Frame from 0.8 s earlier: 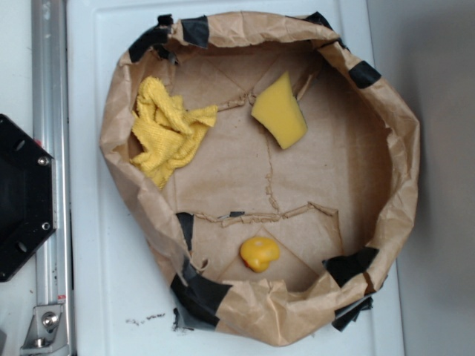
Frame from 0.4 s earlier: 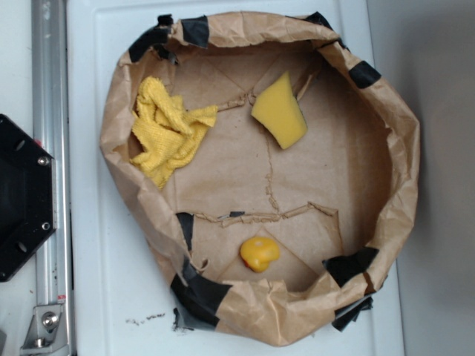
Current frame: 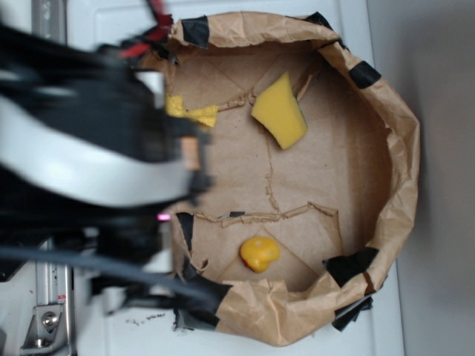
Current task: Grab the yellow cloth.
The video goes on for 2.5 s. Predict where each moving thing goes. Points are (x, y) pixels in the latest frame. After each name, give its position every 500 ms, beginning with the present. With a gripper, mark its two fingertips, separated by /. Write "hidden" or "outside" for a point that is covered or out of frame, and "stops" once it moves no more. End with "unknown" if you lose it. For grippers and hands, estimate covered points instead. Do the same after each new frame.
black robot gripper: (152, 89)/(157, 248) (246, 91)/(242, 221) (214, 83)/(210, 195) (183, 76)/(179, 168) (165, 99)/(162, 147) (156, 111)/(153, 136)

